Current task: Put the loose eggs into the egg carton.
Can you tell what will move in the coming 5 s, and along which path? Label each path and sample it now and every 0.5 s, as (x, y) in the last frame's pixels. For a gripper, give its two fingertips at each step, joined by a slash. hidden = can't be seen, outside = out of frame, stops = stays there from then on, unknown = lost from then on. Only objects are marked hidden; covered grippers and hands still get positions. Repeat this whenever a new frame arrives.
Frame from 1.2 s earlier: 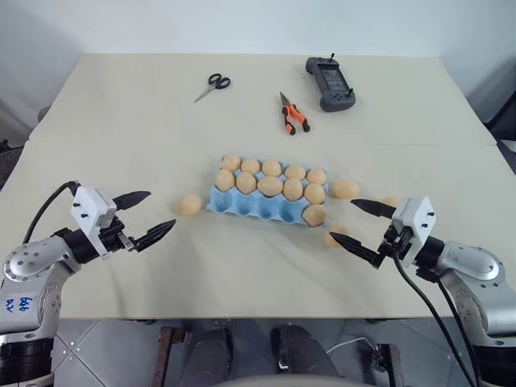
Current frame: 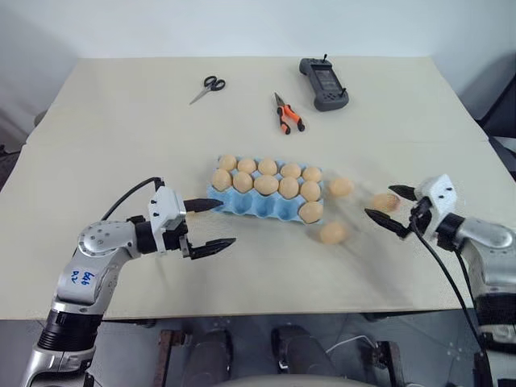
brown egg: (385, 202) (371, 196) (321, 192) (295, 203) (292, 210) (288, 209) (289, 210) (288, 210) (292, 209) (297, 208) (290, 207)
brown egg: (333, 233) (333, 233) (333, 234) (338, 237) (338, 236) (334, 234) (335, 237) (313, 221) (285, 205) (274, 205) (268, 204)
left gripper: (224, 202)/(236, 239) (212, 202)/(228, 237) (195, 205)/(213, 236) (195, 204)/(213, 236) (213, 201)/(228, 235) (229, 203)/(241, 237) (220, 206)/(234, 240) (196, 208)/(214, 239) (191, 205)/(211, 236) (205, 198)/(225, 231) (226, 196)/(242, 229)
right gripper: (388, 187)/(364, 209) (357, 183)/(345, 199) (307, 179)/(297, 197) (319, 176)/(302, 200) (376, 192)/(352, 222) (382, 221)/(360, 250) (341, 221)/(328, 245) (310, 210)/(300, 230) (291, 184)/(279, 213) (315, 178)/(298, 212) (401, 194)/(372, 215)

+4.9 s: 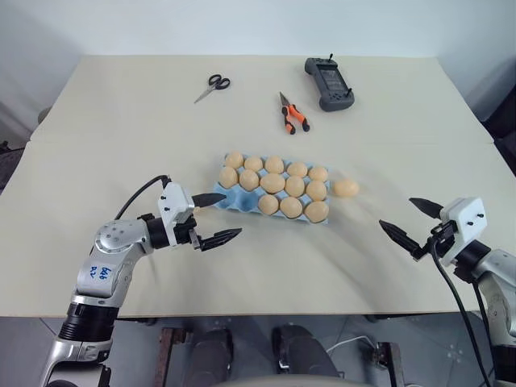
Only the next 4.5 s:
brown egg: (346, 189) (343, 186) (344, 187) (306, 177) (247, 192) (247, 200) stops
brown egg: (192, 204) (190, 205) (190, 204) (185, 206) (193, 203) (192, 204) (194, 204) (196, 203) (206, 195) (224, 180)
left gripper: (227, 196)/(243, 229) (223, 195)/(239, 228) (214, 199)/(233, 231) (186, 195)/(210, 225) (166, 204)/(192, 230) (152, 211)/(180, 236) (143, 209)/(171, 232) (179, 193)/(199, 212) (205, 182)/(221, 200) (224, 168)/(240, 187)
right gripper: (409, 199)/(379, 220) (371, 177)/(349, 200) (343, 177)/(332, 193) (302, 165)/(294, 186) (249, 172)/(241, 200) (294, 178)/(283, 215) (349, 194)/(334, 231) (343, 196)/(329, 235) (338, 196)/(323, 235) (336, 197)/(320, 235)

